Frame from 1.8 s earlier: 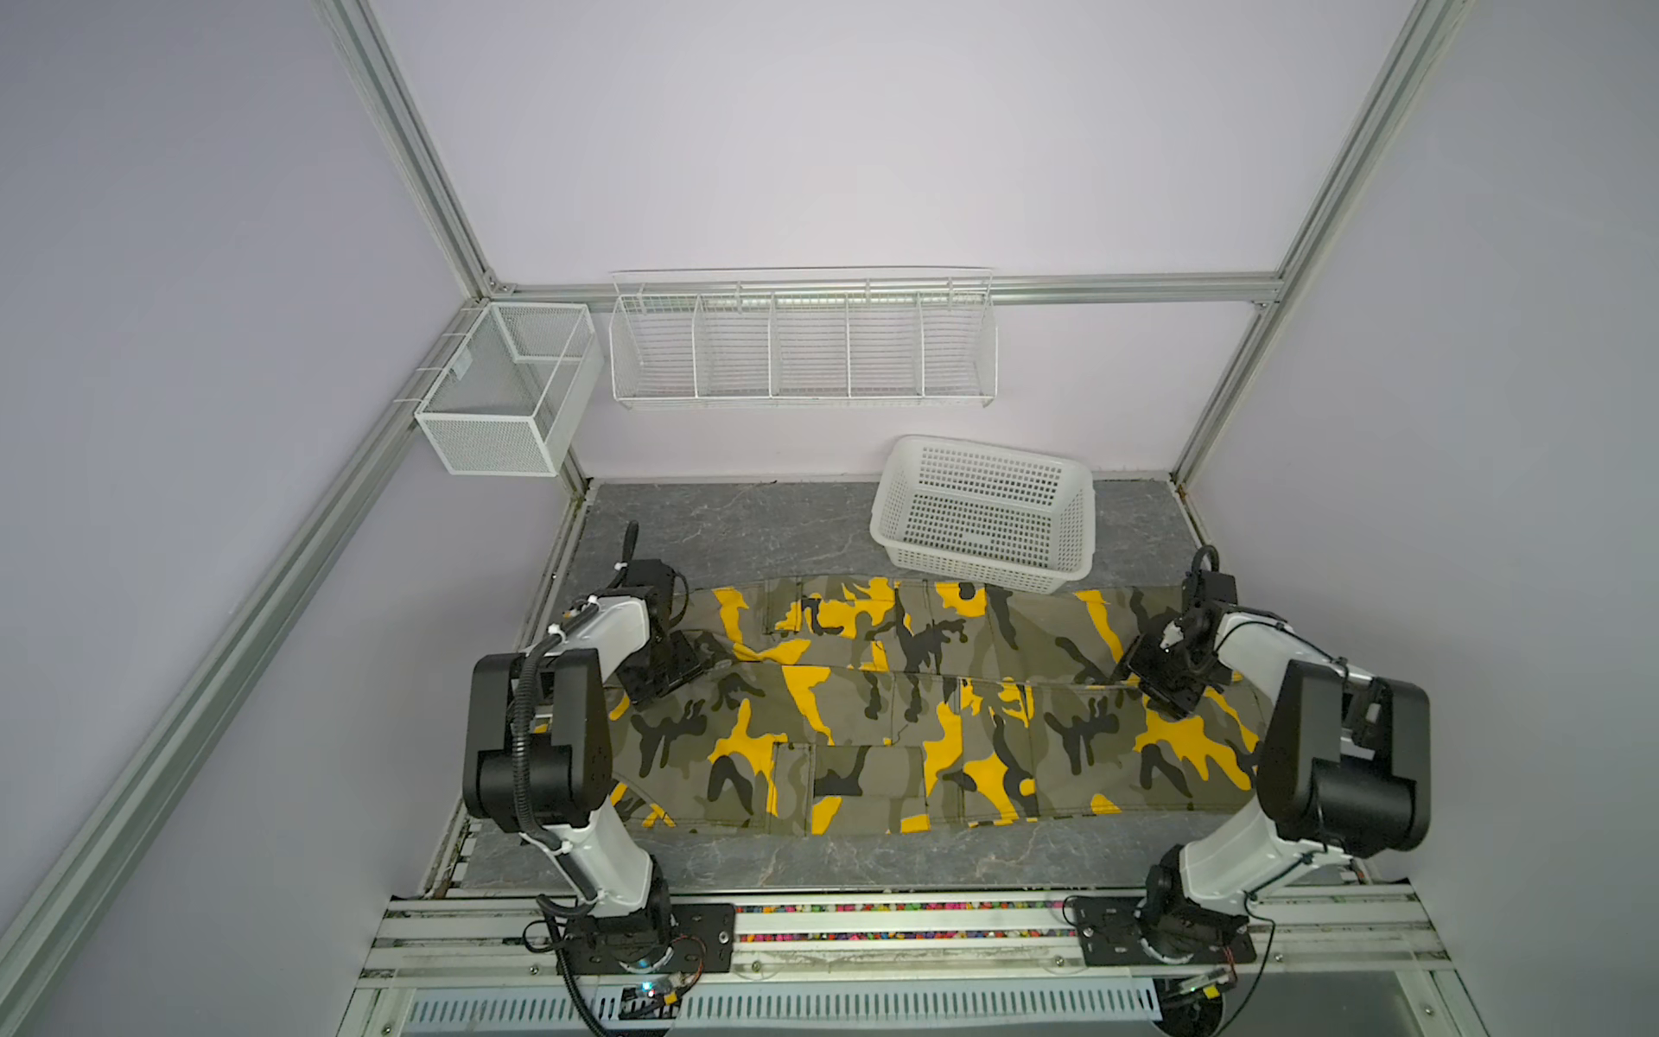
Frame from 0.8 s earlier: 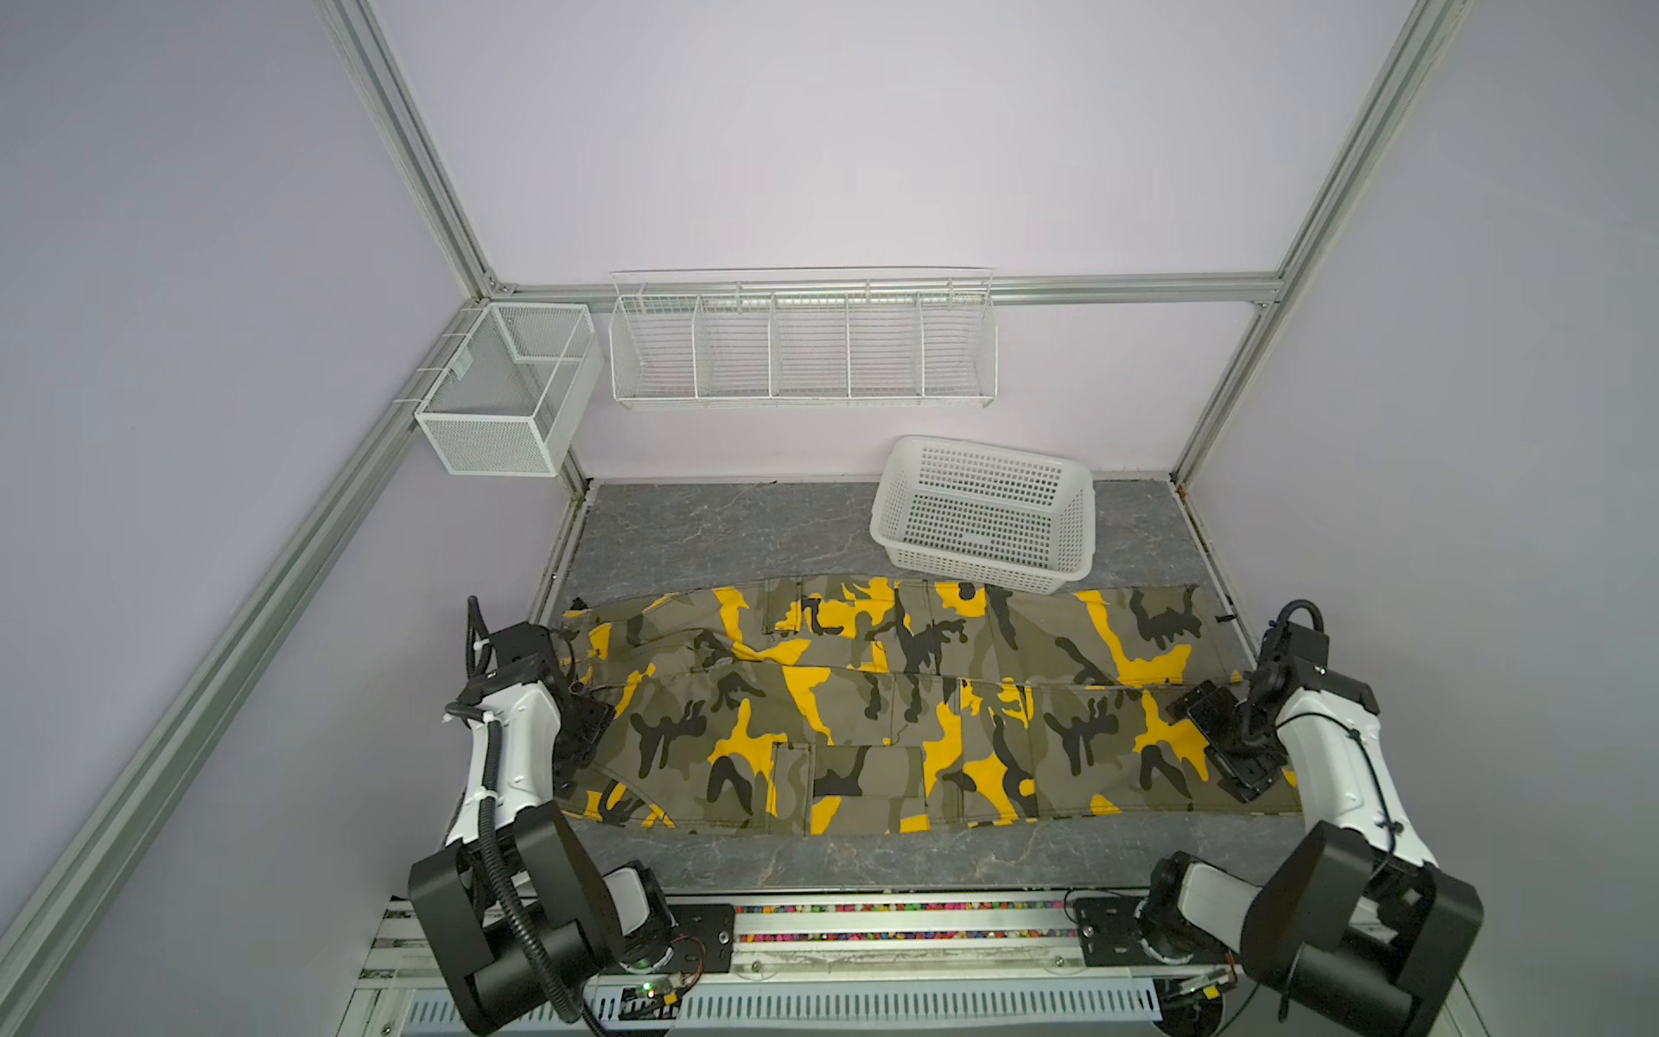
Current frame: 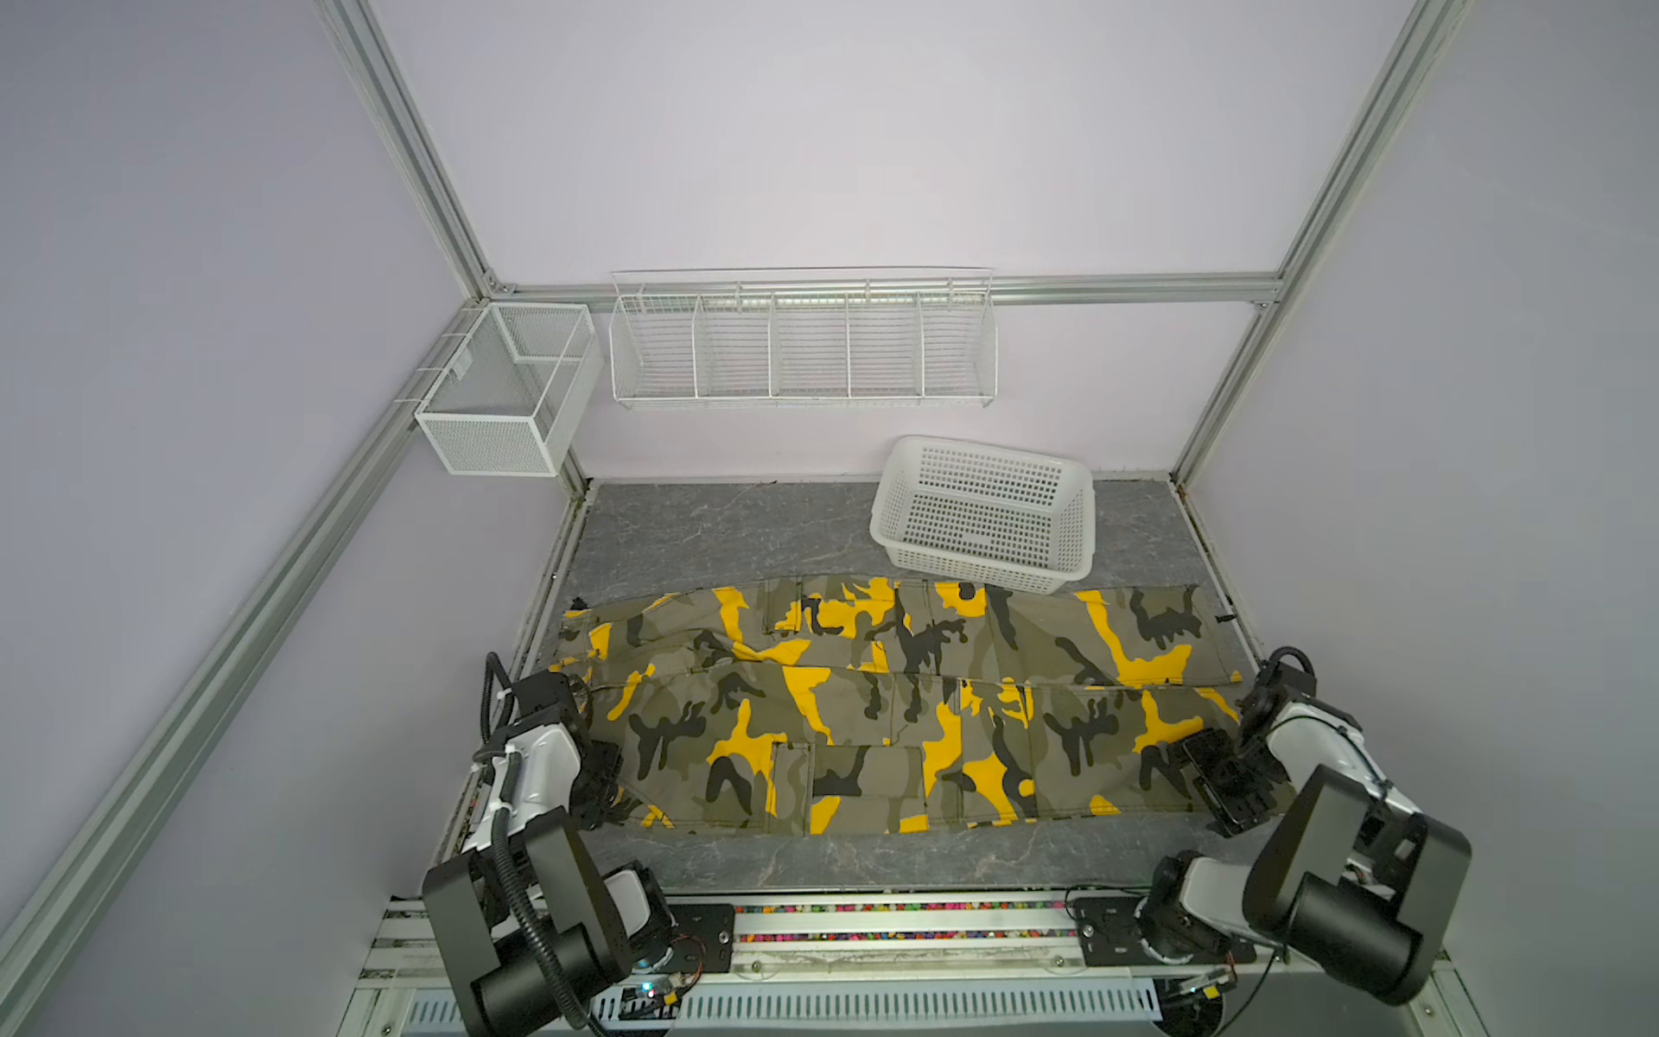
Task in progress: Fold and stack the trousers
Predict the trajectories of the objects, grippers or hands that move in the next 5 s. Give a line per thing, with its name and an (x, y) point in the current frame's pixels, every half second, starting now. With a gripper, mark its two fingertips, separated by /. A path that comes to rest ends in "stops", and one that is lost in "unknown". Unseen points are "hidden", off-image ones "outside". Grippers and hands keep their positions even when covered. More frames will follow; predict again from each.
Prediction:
camouflage trousers: (920, 708) (918, 705) (921, 687) (923, 677) (914, 675) (897, 670) (892, 668) (887, 665) (888, 671) (898, 689) (906, 700)
robot's left gripper: (595, 819)/(605, 788) (595, 795)/(596, 793) (557, 759)/(558, 757) (543, 749)/(544, 747) (569, 684)/(570, 683) (564, 648)/(565, 647) (561, 641)/(571, 627) (570, 630)/(601, 598) (641, 654)/(671, 628) (675, 706)/(705, 682) (698, 720)/(734, 697)
robot's right gripper: (1174, 773)/(1208, 825) (1187, 777)/(1191, 784) (1217, 742)/(1220, 745) (1242, 706)/(1245, 709) (1184, 619)/(1186, 621) (1164, 588)/(1166, 590) (1160, 579)/(1166, 584) (1122, 621)/(1141, 637) (1127, 632)/(1148, 649) (1174, 673)/(1194, 692) (1167, 653)/(1194, 672)

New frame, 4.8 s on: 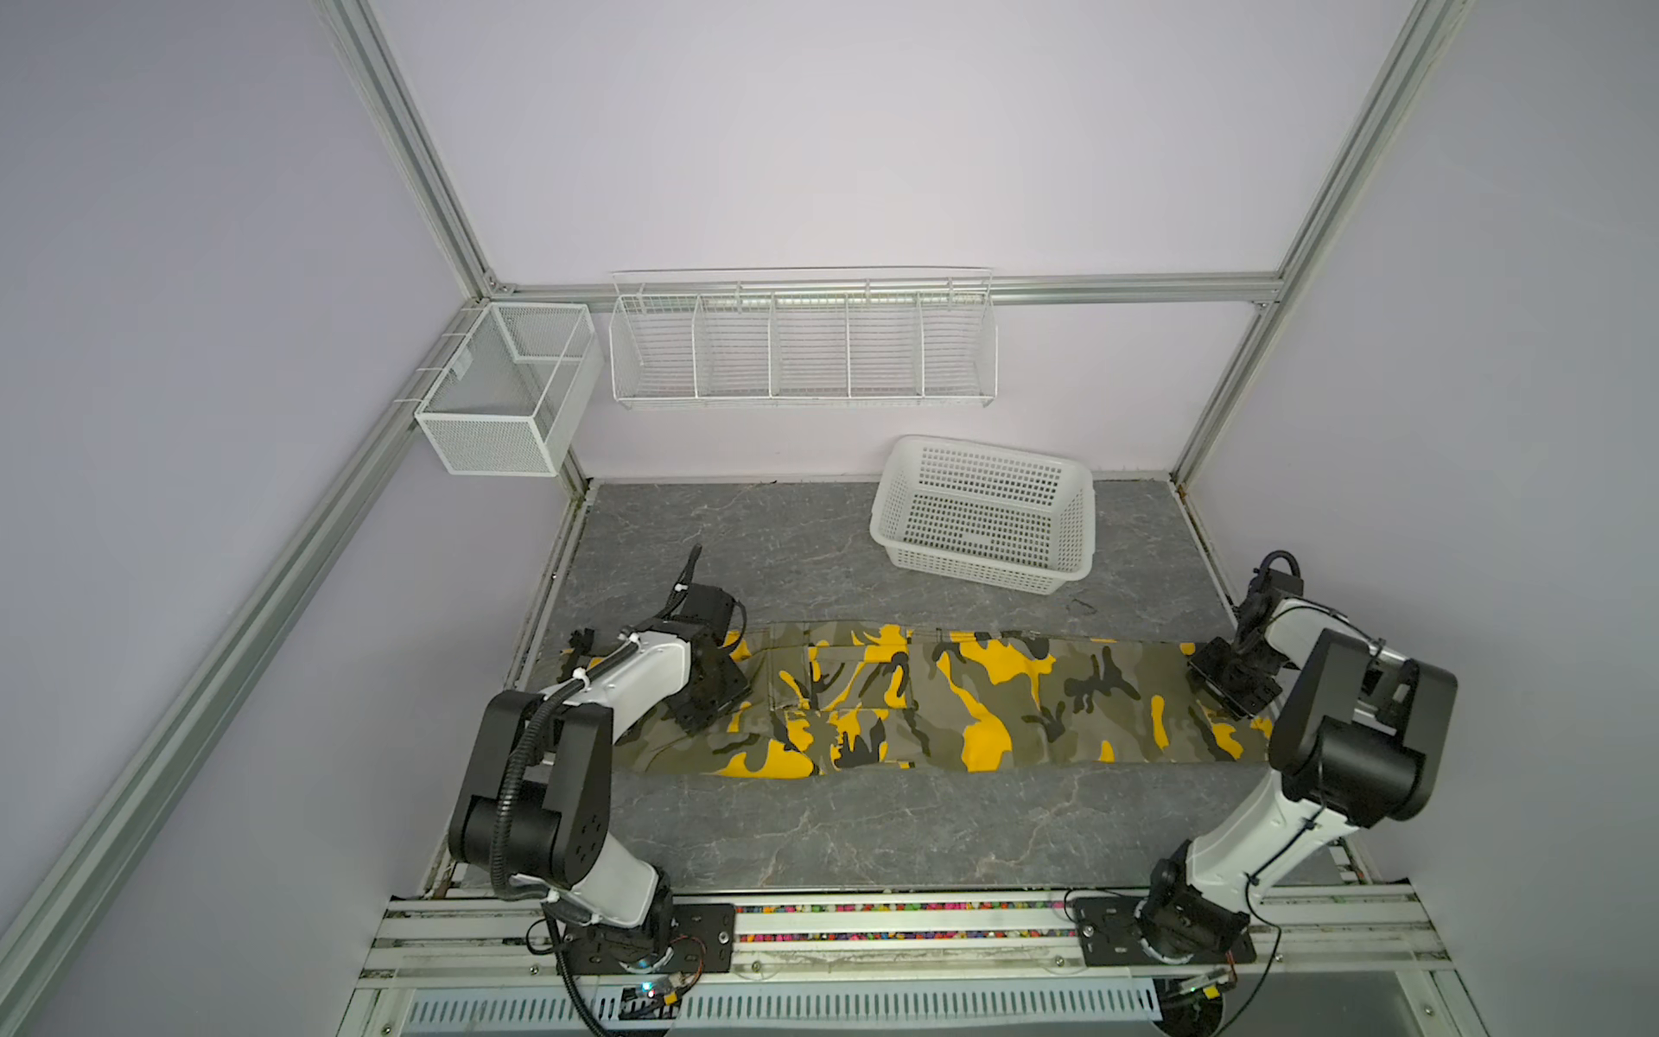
robot's left gripper: (704, 722)/(736, 699) (687, 651)/(729, 641) (698, 631)/(728, 650) (724, 637)/(746, 658) (735, 652)/(750, 667) (739, 650)/(757, 668) (743, 661)/(754, 672) (746, 661)/(746, 661) (748, 647)/(748, 647) stops
robot's right gripper: (1195, 691)/(1217, 712) (1066, 605)/(1098, 609) (916, 660)/(935, 630) (883, 669)/(894, 640) (881, 669)/(885, 656) (884, 669)/(885, 665) (884, 666)/(885, 663) (885, 663)/(886, 661) (886, 658)/(888, 651) (874, 674)/(882, 647) (868, 671)/(871, 660)

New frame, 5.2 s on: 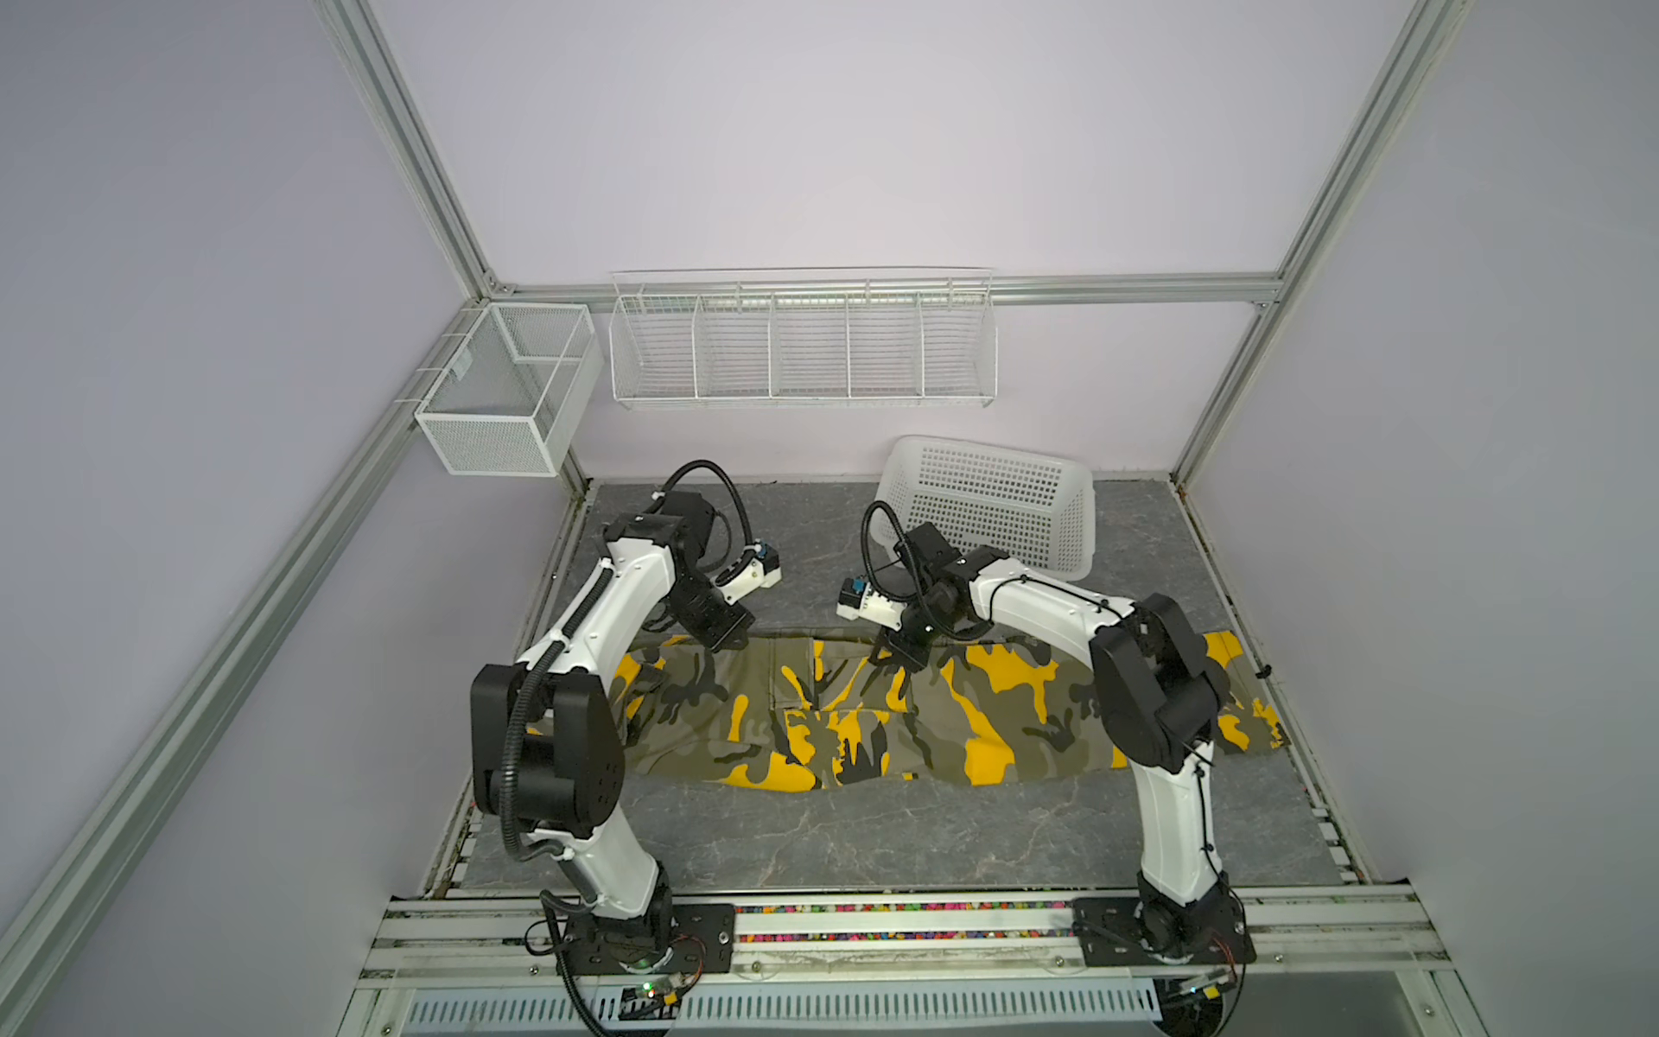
robot's left gripper: (743, 644)/(744, 644) (743, 625)/(743, 625) (741, 618)/(744, 620) (716, 595)/(741, 606) (681, 675)/(709, 673) (666, 684)/(694, 682) (658, 675)/(689, 674) (641, 681)/(677, 670) (636, 709)/(671, 694) (626, 681)/(687, 655) (710, 664)/(764, 638)
robot's right gripper: (873, 662)/(874, 660) (876, 629)/(877, 626) (879, 642)/(883, 630) (887, 670)/(898, 638) (857, 765)/(861, 730) (849, 751)/(849, 745) (843, 793)/(844, 784) (869, 744)/(878, 719) (956, 697)/(987, 686) (1125, 665)/(1177, 677) (1188, 687)/(1241, 710)

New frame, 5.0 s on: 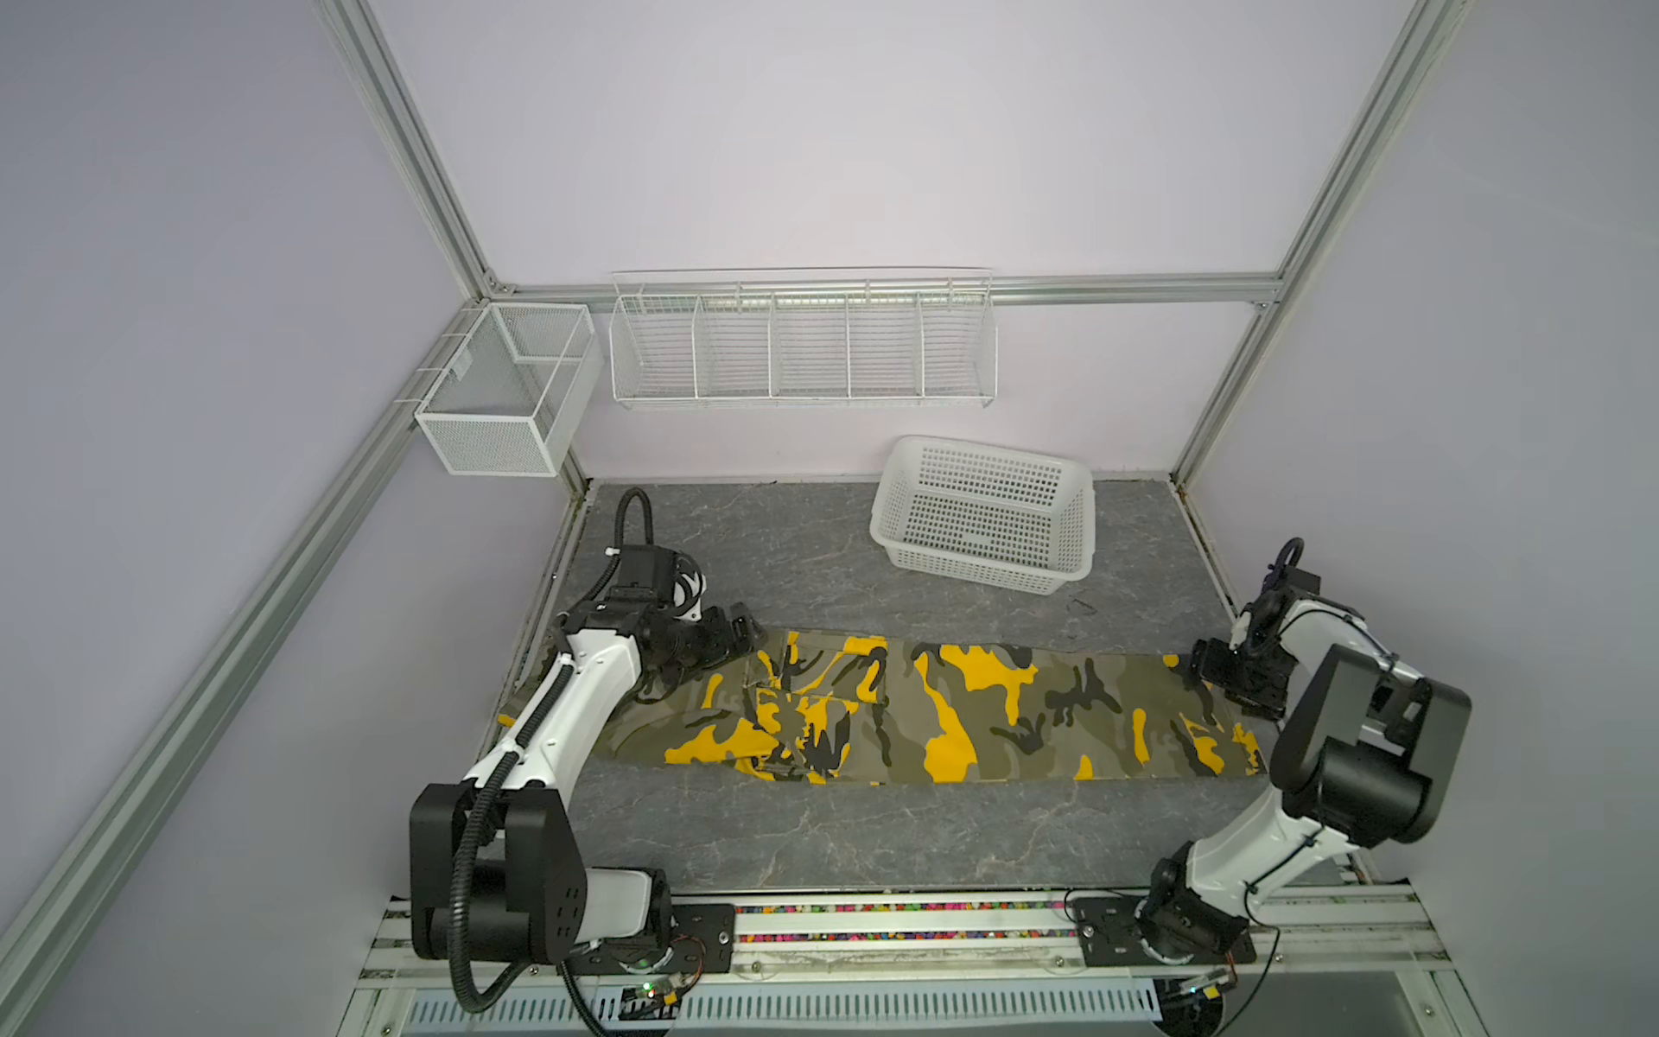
camouflage trousers: (892, 710) (889, 710) (876, 709) (865, 703) (811, 703) (795, 704) stops
robot's left gripper: (710, 664)/(764, 638) (719, 673)/(771, 645) (717, 684)/(769, 657) (710, 682)/(765, 660) (698, 687)/(755, 667) (690, 696)/(747, 676) stops
robot's right gripper: (1188, 687)/(1241, 710) (1183, 695)/(1231, 715) (1184, 694)/(1189, 696) (1155, 649)/(1159, 651) (981, 629)/(985, 630) (886, 640)/(889, 642) (830, 654)/(836, 657) (785, 660)/(807, 672) (826, 633)/(847, 646) (848, 698)/(868, 704) (776, 721)/(791, 724)

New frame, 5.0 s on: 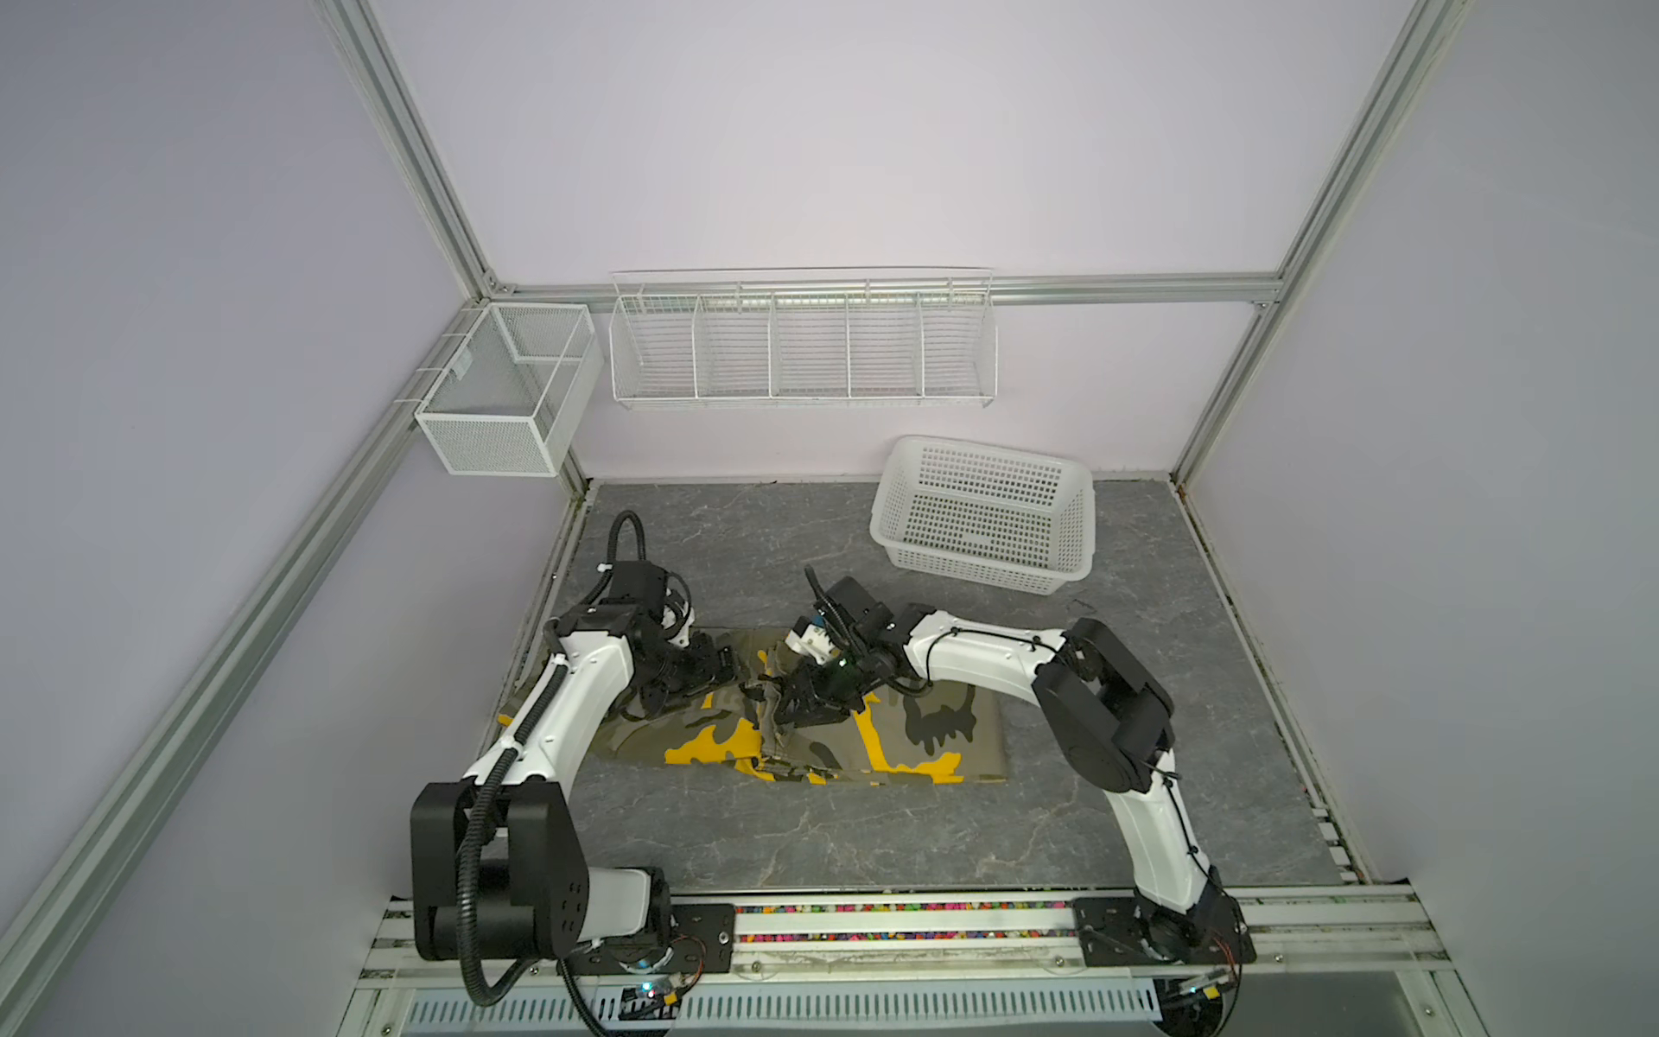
camouflage trousers: (783, 705) (783, 705) (783, 705) (783, 705) (783, 705) (845, 693) (941, 676) (917, 675) (893, 674) (896, 676) (908, 675)
robot's left gripper: (692, 701)/(746, 676) (687, 703)/(742, 678) (687, 706)/(743, 680) (687, 705)/(743, 678) (686, 704)/(743, 678) (687, 706)/(742, 680) (707, 705)/(746, 687) (744, 706)/(765, 697) (737, 722)/(757, 714) (776, 678)/(795, 671) (945, 705)/(957, 704)
robot's right gripper: (776, 721)/(791, 724) (783, 714)/(802, 716) (947, 685)/(992, 692) (973, 714)/(1008, 720) (972, 725)/(981, 727) (1032, 681)/(1034, 682) (1109, 618)/(1111, 619) (1027, 614)/(1030, 614) (921, 599)/(923, 599) (1020, 607)/(1022, 608) (1055, 610)/(1057, 611)

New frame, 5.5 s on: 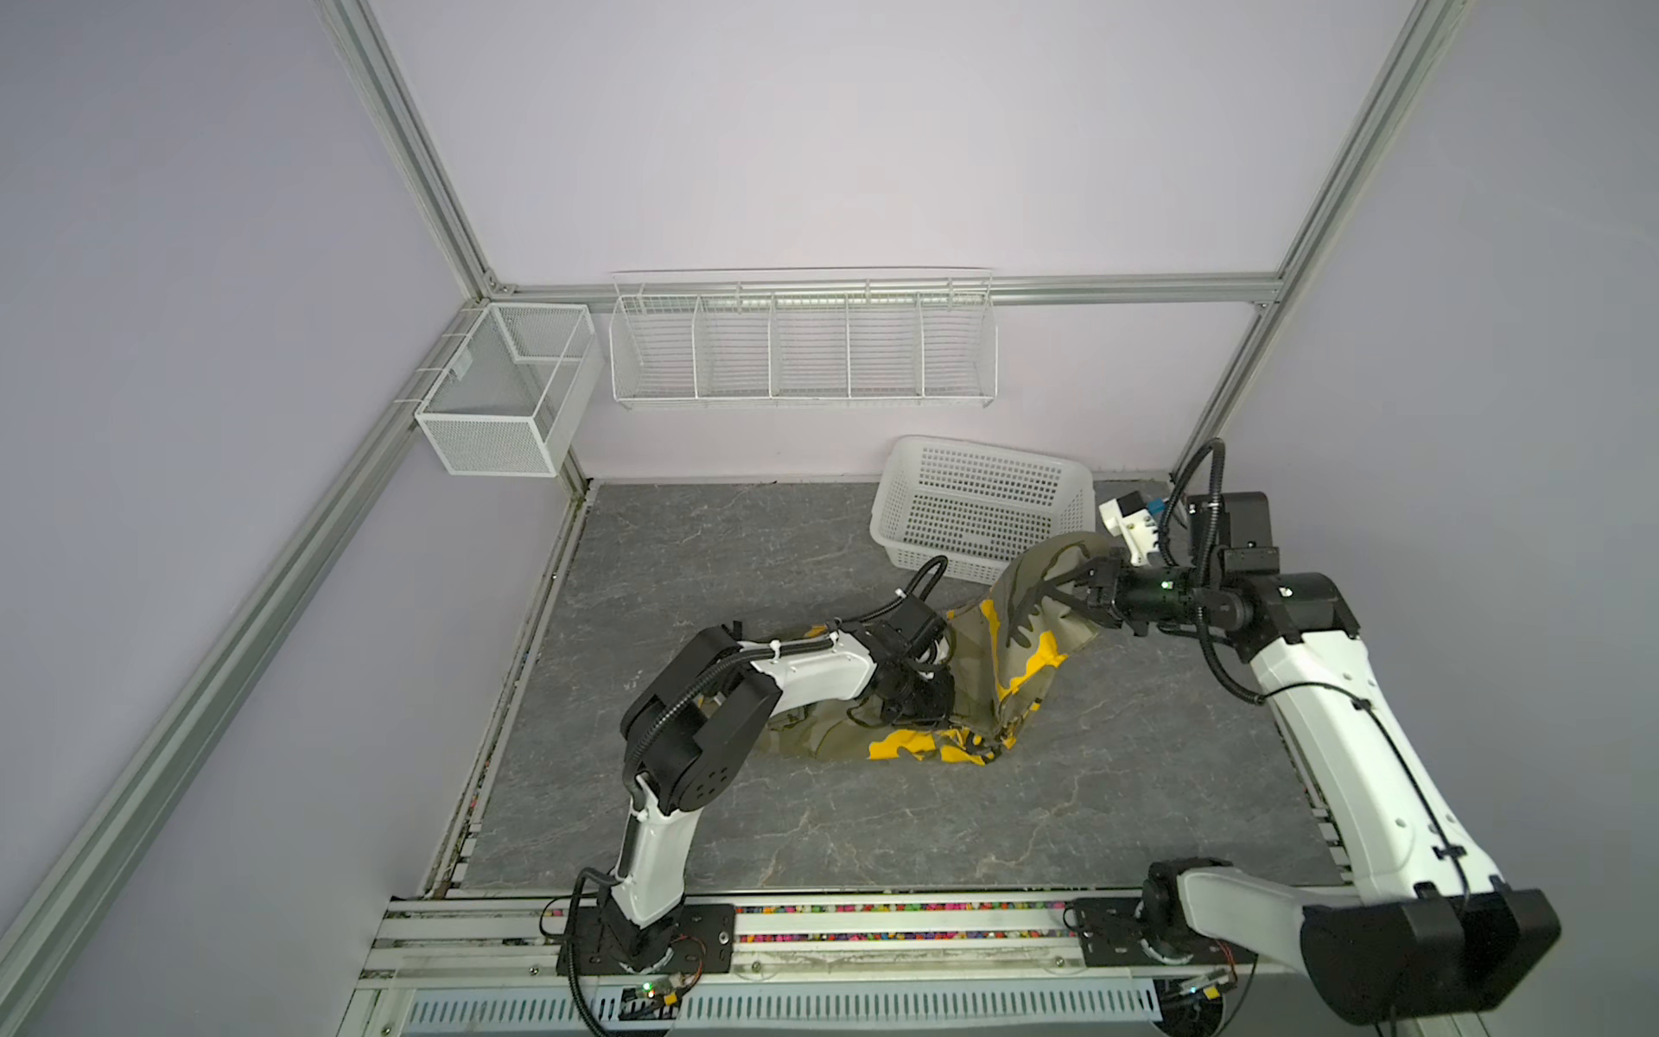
camouflage trousers: (912, 671) (897, 673) (881, 675) (865, 678) (849, 686) (832, 694) (818, 700) (809, 700) (806, 696) stops
robot's left gripper: (950, 727)/(955, 726) (956, 714)/(965, 713) (908, 707)/(925, 706) (740, 705)/(763, 699) (731, 735)/(745, 730) (732, 734)/(744, 729) (691, 718)/(709, 708) (669, 717)/(696, 701) (678, 734)/(714, 710) (697, 725)/(720, 710) (714, 694)/(715, 693)
robot's right gripper: (1044, 589)/(1046, 590) (999, 580)/(1000, 581) (979, 577)/(980, 578) (885, 599)/(888, 600) (812, 626)/(814, 626) (754, 672)/(756, 672) (738, 673)/(741, 673) (716, 672)/(736, 672) (841, 651)/(861, 647) (887, 714)/(904, 704) (893, 730)/(908, 719)

